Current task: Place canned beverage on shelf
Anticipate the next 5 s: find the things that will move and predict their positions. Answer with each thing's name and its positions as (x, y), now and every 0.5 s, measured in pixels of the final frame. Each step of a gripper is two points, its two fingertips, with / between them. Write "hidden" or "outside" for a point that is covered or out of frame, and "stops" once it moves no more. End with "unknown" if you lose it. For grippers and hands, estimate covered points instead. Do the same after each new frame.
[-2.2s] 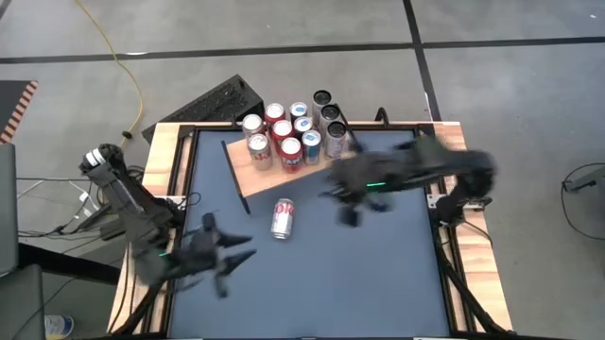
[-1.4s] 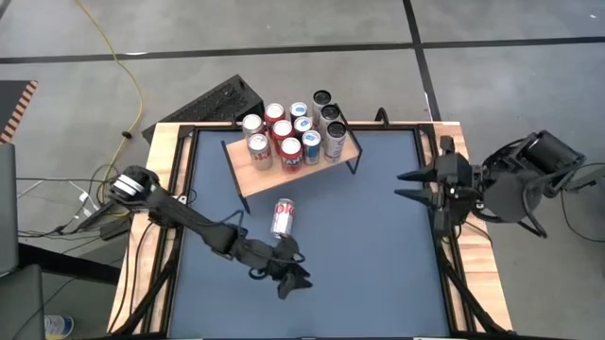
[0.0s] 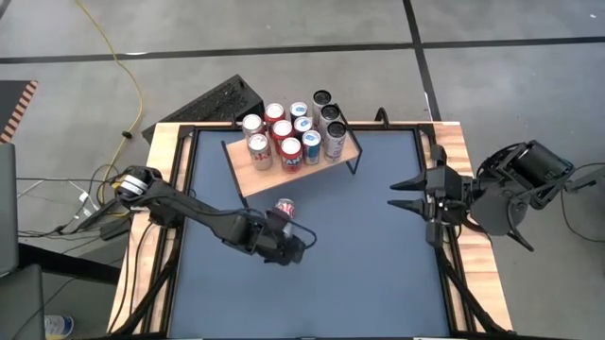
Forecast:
silver Diet Coke can: (283, 219) (283, 219) (286, 219) (297, 221) (310, 230) (323, 239) (332, 244) (336, 245) (331, 248) stops
robot's left gripper: (286, 233)/(301, 242) (276, 214)/(292, 218) (277, 219)/(293, 221) (282, 224)/(298, 228) (297, 225)/(308, 232) (319, 243)/(327, 254) (316, 241)/(325, 257) (316, 238)/(326, 253) (322, 244)/(331, 258) (316, 240)/(327, 251) (319, 244)/(332, 253)
robot's right gripper: (389, 201)/(391, 189) (390, 205)/(391, 193) (387, 213)/(387, 200) (386, 213)/(387, 201) (392, 221)/(392, 208) (394, 254)/(393, 241) (370, 268)/(370, 249) (360, 259)/(361, 241) (342, 252)/(343, 235) stops

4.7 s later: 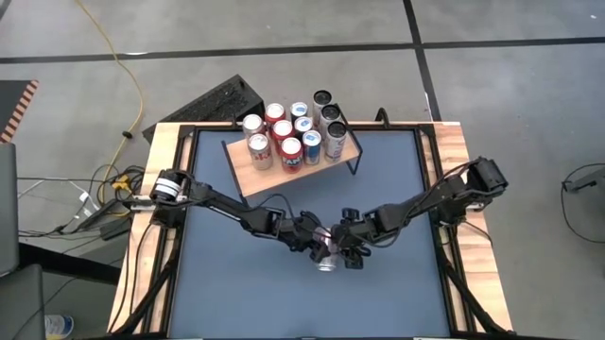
silver Diet Coke can: (328, 250) (332, 251) (337, 251) (339, 252) (337, 252) (328, 253) (323, 250) (314, 233) (295, 228) (299, 243) (308, 255)
robot's left gripper: (316, 242)/(329, 252) (319, 245)/(332, 253) (324, 246)/(334, 253) (326, 247)/(335, 255) (324, 247)/(335, 258) (323, 247)/(334, 257) (325, 246)/(334, 257) (316, 225)/(328, 239) (291, 219)/(307, 229) (297, 233)/(312, 245) (311, 243)/(324, 258)
robot's right gripper: (336, 253)/(335, 236) (342, 254)/(342, 237) (361, 253)/(362, 235) (359, 259)/(363, 244) (347, 255)/(352, 241) (335, 255)/(339, 241) (335, 253)/(338, 238) (350, 255)/(355, 239) (346, 255)/(351, 239) (344, 260)/(347, 244) (336, 264)/(338, 244)

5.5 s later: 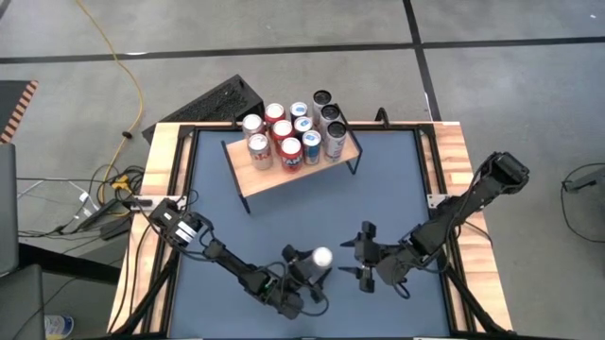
silver Diet Coke can: (316, 263) (324, 258) (330, 263) (331, 264) (329, 259) (327, 255) (327, 251) stops
robot's left gripper: (317, 252)/(328, 270) (322, 248)/(334, 264) (327, 253)/(337, 270) (327, 257)/(338, 281) (308, 266)/(318, 291) (295, 272)/(307, 295) (296, 267)/(307, 292) (305, 261)/(310, 289) (327, 238)/(323, 268) (331, 233)/(323, 261) (334, 237)/(325, 263)
robot's right gripper: (339, 266)/(341, 245) (341, 271)/(343, 251) (346, 278)/(347, 257) (350, 281)/(351, 260) (346, 280)/(349, 261) (339, 259)/(345, 241) (331, 250)/(334, 231) (349, 252)/(353, 233) (360, 260)/(365, 241) stops

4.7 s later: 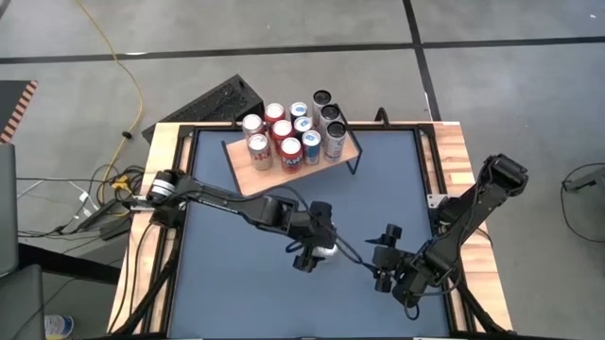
silver Diet Coke can: (327, 249) (325, 248) (325, 249) (328, 247) (326, 248) (327, 248) (315, 235) (292, 209) (279, 194) (273, 190) (267, 186)
robot's left gripper: (333, 232)/(326, 260) (334, 233)/(326, 259) (334, 235)/(326, 262) (340, 234)/(332, 261) (335, 236)/(327, 262) (334, 239)/(328, 260) (333, 244)/(331, 264) (301, 211)/(303, 233) (267, 172)/(275, 193) (262, 164)/(270, 184) (256, 164)/(264, 182)

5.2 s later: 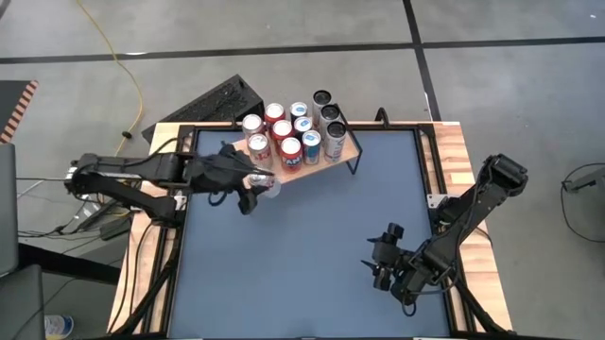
silver Diet Coke can: (265, 184) (265, 178) (265, 172) stops
robot's left gripper: (260, 167)/(268, 185) (260, 161)/(269, 178) (262, 159)/(271, 176) (262, 158)/(271, 178) (262, 146)/(272, 167) (248, 149)/(259, 170) (254, 194)/(256, 197) (255, 182)/(255, 182) (262, 178)/(262, 178) (267, 198)/(267, 198) (283, 221)/(283, 221)

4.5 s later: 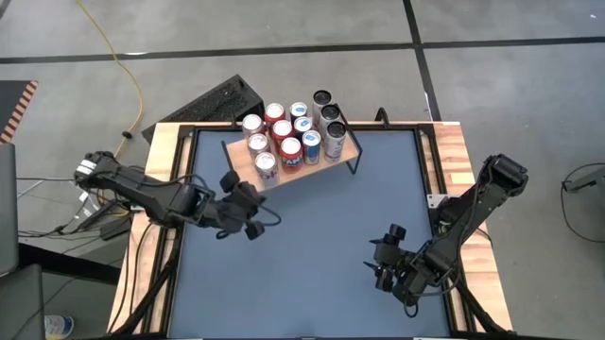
robot's left gripper: (267, 198)/(267, 198) (283, 221)/(283, 221) (287, 223)/(287, 223) (279, 213)/(279, 213) (275, 191)/(275, 191) (277, 186)/(277, 186) (276, 180)/(276, 180) (275, 179)/(275, 179) (279, 194)/(279, 194) (243, 206)/(243, 206) (223, 212)/(223, 212)
robot's right gripper: (364, 261)/(369, 242) (358, 265)/(362, 246) (349, 268)/(352, 247) (362, 250)/(365, 227) (364, 248)/(367, 225) (364, 247)/(368, 225) (364, 247)/(368, 225) (364, 248)/(368, 225) (365, 247)/(368, 224) (386, 224)/(388, 200) (407, 200)/(406, 180)

